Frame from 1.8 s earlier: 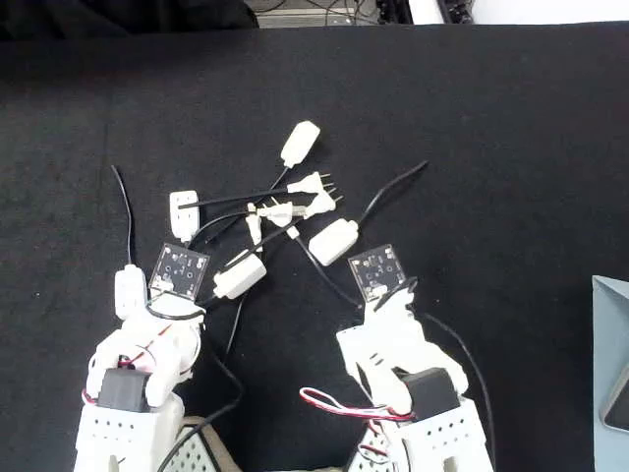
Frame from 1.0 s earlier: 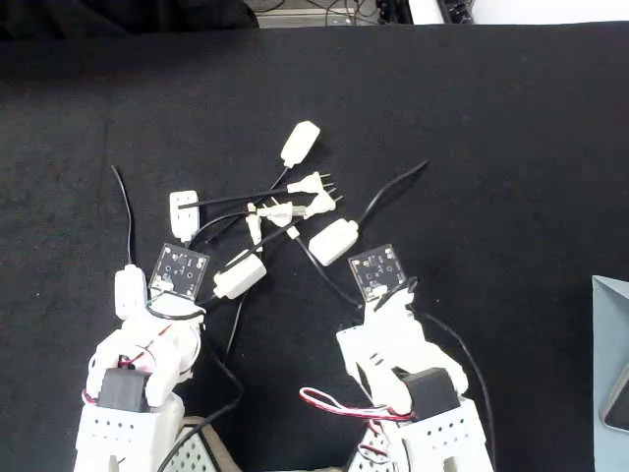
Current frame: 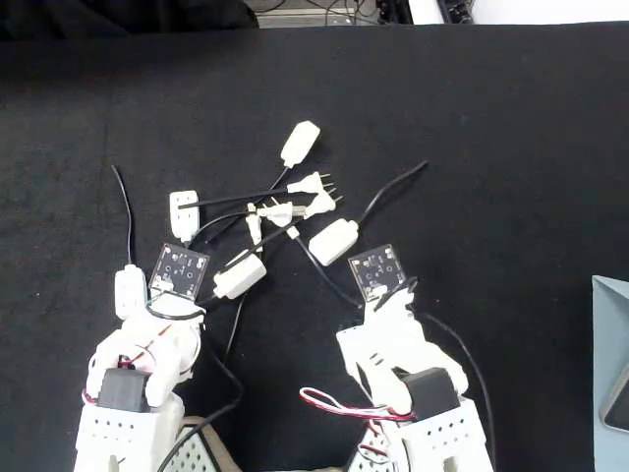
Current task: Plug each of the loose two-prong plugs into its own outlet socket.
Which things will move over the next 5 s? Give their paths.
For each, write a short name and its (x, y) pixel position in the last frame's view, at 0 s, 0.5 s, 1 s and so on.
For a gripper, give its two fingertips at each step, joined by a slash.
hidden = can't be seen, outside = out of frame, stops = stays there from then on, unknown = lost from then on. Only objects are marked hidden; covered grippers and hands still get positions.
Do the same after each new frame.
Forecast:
right gripper: (357, 311)/(365, 308) (357, 311)/(365, 308) (357, 311)/(365, 308) (357, 311)/(365, 308) (357, 311)/(365, 308) (354, 292)/(362, 290) (357, 258)/(366, 255) (327, 228)/(337, 222) (293, 215)/(306, 202) (278, 217)/(292, 196) (274, 223)/(283, 202)

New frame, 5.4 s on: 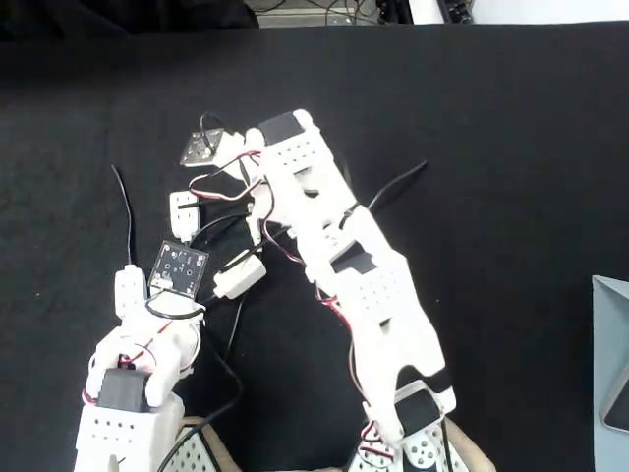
white two-prong plug with black cord: (276, 213) (272, 200) (273, 178) (266, 191) (245, 245) (245, 275) (259, 284) (287, 257) (299, 237) (311, 235) (321, 236)
left gripper: (173, 321)/(165, 319) (173, 321)/(165, 319) (173, 320)/(165, 318) (168, 261)/(161, 261) (187, 210)/(180, 211) (216, 204)/(209, 204) (234, 220)/(219, 208) (171, 222)/(160, 216) (169, 243)/(143, 237) (220, 287)/(186, 263) (247, 303)/(215, 268)
right gripper: (274, 221)/(280, 206) (271, 208)/(276, 192) (271, 186)/(279, 172) (262, 199)/(273, 186) (240, 254)/(253, 241) (239, 283)/(253, 271) (252, 291)/(267, 280) (279, 262)/(295, 253) (291, 242)/(306, 234) (303, 239)/(319, 233) (313, 239)/(329, 234)

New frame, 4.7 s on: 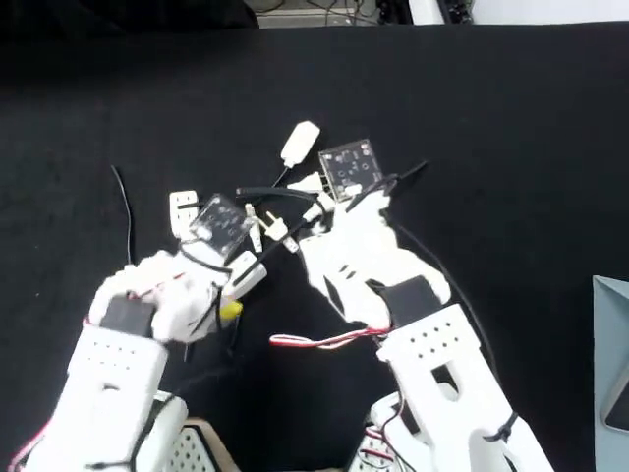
white two-prong plug with black cord: (319, 236) (322, 236) (323, 238) (323, 238) (320, 242) (303, 260) (267, 274) (243, 284) (239, 289) stops
white outlet socket with black cord: (239, 275) (239, 275) (228, 276) (206, 283) hidden (227, 314) stops
left gripper: (241, 307)/(208, 272) (251, 300)/(220, 266) (239, 288)/(218, 266) (221, 299)/(201, 277) (226, 316)/(205, 292) (227, 326)/(205, 299) (181, 297)/(147, 285) (164, 289)/(128, 284) stops
right gripper: (312, 239)/(328, 234) (313, 239)/(330, 234) (314, 241)/(331, 236) (314, 241)/(331, 236) (311, 245)/(328, 240) (295, 265)/(310, 258) (259, 280)/(274, 271) (236, 290)/(250, 281) (232, 294)/(247, 285) stops

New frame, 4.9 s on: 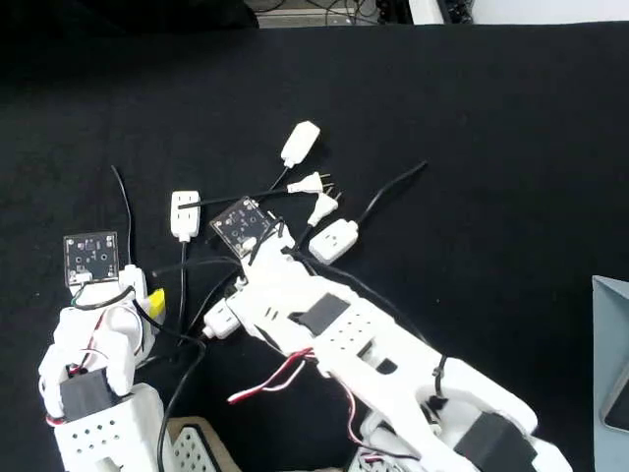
white two-prong plug with black cord: (241, 291) (239, 298) (244, 290) (288, 192) (349, 93) (404, 94) (387, 103) (370, 111) stops
white outlet socket with black cord: (228, 315) (228, 318) (230, 308) (266, 202) (325, 100) (375, 96) (372, 111) (369, 126) stops
white outlet socket with black cord: (300, 145) (300, 145) (300, 145) (300, 145) (300, 145) (300, 145) (300, 145) (300, 145) (311, 151) stops
right gripper: (234, 297)/(249, 287) (233, 304)/(247, 294) (238, 296)/(252, 286) (281, 197)/(296, 189) (341, 96)/(358, 92) (396, 94)/(413, 97) (344, 139)/(361, 133) (293, 184)/(310, 169) (291, 205)/(306, 191) (301, 190)/(313, 176) (302, 188)/(314, 174)

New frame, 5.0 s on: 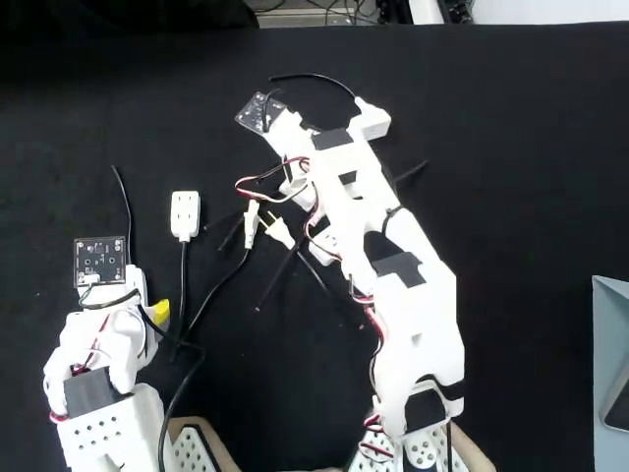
white two-prong plug with black cord: (370, 111) (370, 111) (370, 111) (370, 111) (370, 111) (368, 111) (365, 112) (363, 114) (361, 117) (367, 142) (389, 195)
white outlet socket with black cord: (369, 126) (369, 126) (369, 126) (369, 126) (369, 126) (369, 127) (369, 128) (370, 131) (371, 135) (382, 158) (403, 212)
white two-prong plug with black cord: (312, 174) (310, 169) (307, 171) (307, 171) (307, 171) (310, 175) (315, 182) (318, 186) (319, 190) (324, 211) (343, 268)
white two-prong plug with black cord: (321, 207) (321, 207) (321, 207) (321, 207) (321, 207) (321, 207) (321, 207) (321, 209) (322, 216) (325, 248) (334, 295)
white two-prong plug with black cord: (251, 224) (251, 224) (251, 224) (251, 224) (251, 224) (251, 224) (251, 224) (251, 224) (251, 225) (255, 238) (258, 277)
white two-prong plug with black cord: (280, 233) (280, 233) (280, 233) (280, 233) (280, 233) (280, 233) (280, 233) (280, 233) (280, 234) (285, 249) (291, 289)
white outlet socket with black cord: (311, 149) (309, 147) (302, 145) (300, 145) (300, 145) (299, 145) (297, 145) (293, 146) (295, 155) (319, 201) (338, 248)
white outlet socket with black cord: (334, 241) (334, 241) (334, 241) (334, 241) (334, 241) (334, 241) (334, 241) (334, 241) (334, 242) (339, 266) (356, 322)
right gripper: (302, 188)/(314, 174) (303, 179)/(316, 165) (295, 188)/(308, 174) (297, 172)/(310, 161) (302, 149)/(316, 142) (303, 152)/(318, 147) (303, 168)/(318, 163) (294, 166)/(317, 158) (289, 165)/(319, 155) (304, 196)/(336, 185) (318, 228)/(349, 218)

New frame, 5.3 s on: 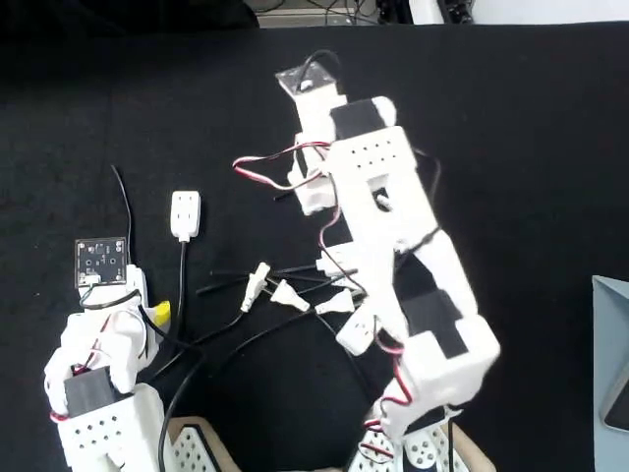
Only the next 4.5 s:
white two-prong plug with black cord: (391, 205) (391, 205) (388, 202) (374, 179) (366, 115) (359, 93) (352, 128) (349, 142) stops
white outlet socket with black cord: (405, 224) hidden hidden (394, 199) (385, 134) (380, 114) (371, 146) (367, 159) stops
white outlet socket with black cord: (344, 258) (344, 258) (344, 256) (341, 247) (340, 244) (342, 251) stops
right gripper: (317, 214)/(349, 204) (380, 219)/(413, 214) (387, 228)/(418, 222) (384, 203)/(408, 203) (375, 138)/(399, 140) (360, 129)/(385, 128) (325, 190)/(351, 178) (318, 239)/(345, 221) (330, 290)/(352, 269) (329, 313)/(346, 290)

